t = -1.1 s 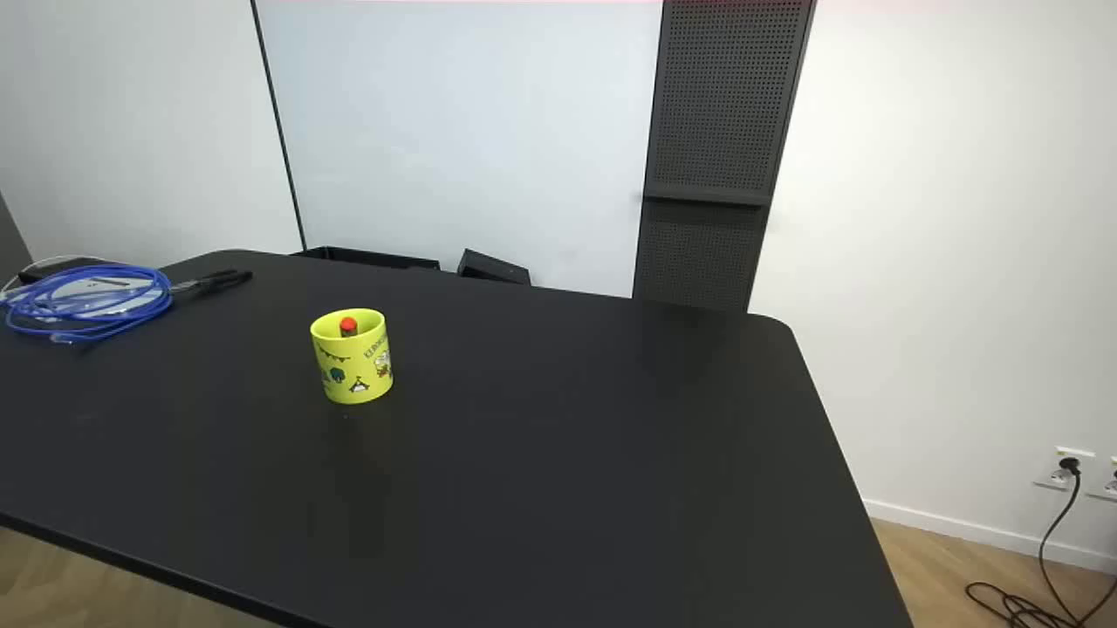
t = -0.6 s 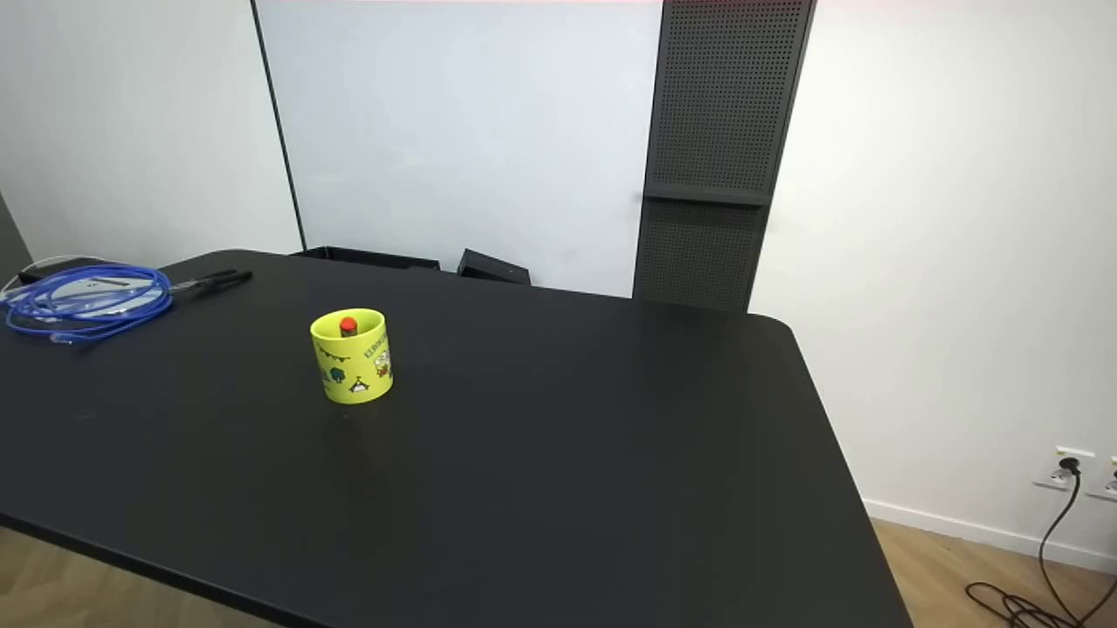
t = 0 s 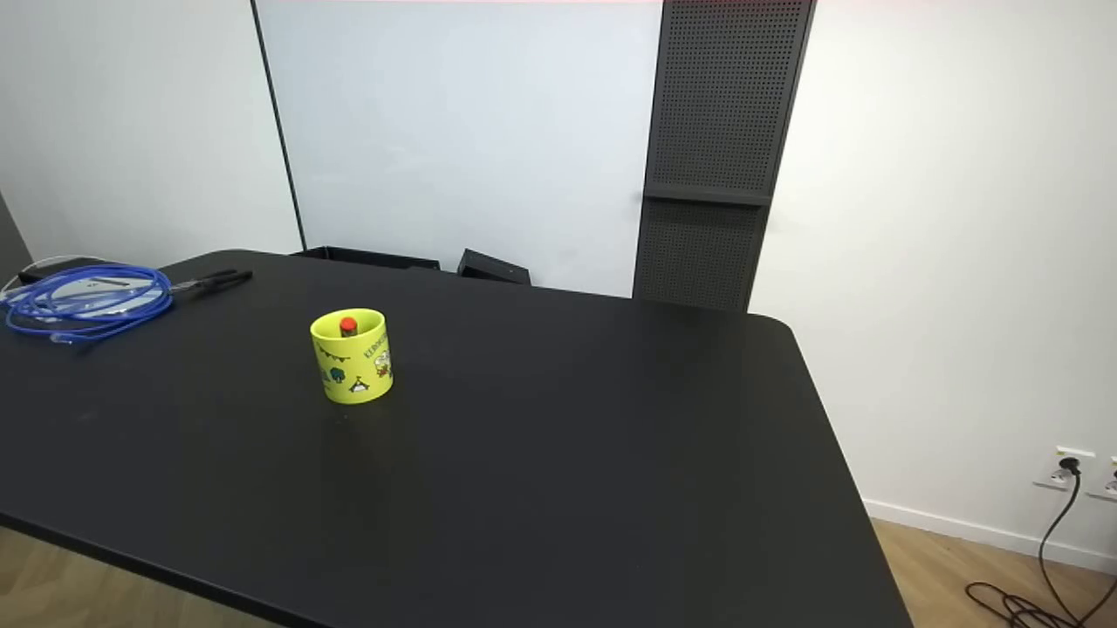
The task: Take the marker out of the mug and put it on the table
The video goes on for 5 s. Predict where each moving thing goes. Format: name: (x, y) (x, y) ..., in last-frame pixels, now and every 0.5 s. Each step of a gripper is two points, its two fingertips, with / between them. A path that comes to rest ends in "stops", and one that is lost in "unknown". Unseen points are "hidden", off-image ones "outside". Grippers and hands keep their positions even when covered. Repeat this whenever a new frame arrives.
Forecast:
gripper: outside outside/(149, 2) (320, 95)/(243, 99) (364, 164)/(279, 164) (358, 178)/(271, 177) (368, 173)/(289, 182) (375, 224)/(297, 233) (385, 276)/(307, 283) (382, 313)/(304, 321) (380, 321)/(302, 328) (372, 330)/(319, 335)

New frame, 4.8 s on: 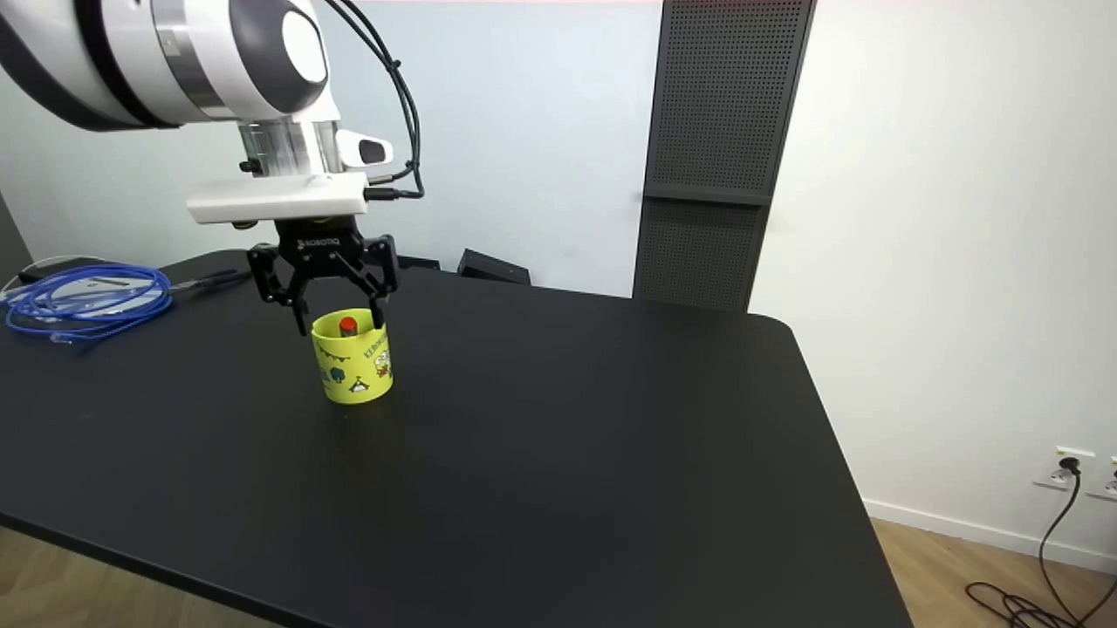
red-capped marker: (354, 356) (354, 354) (353, 349) (336, 299) (307, 229) (313, 205) (356, 213) (393, 242) (406, 266) (414, 290) (416, 344)
gripper: (377, 325)/(309, 332) (361, 336)/(334, 338) (357, 333)/(338, 335) (343, 284)/(323, 286) (301, 200)/(279, 204) (304, 178)/(281, 182) (356, 196)/(336, 197) (416, 229)/(397, 228) (403, 260)/(385, 256) (426, 287)/(409, 281) (439, 317)/(419, 309)

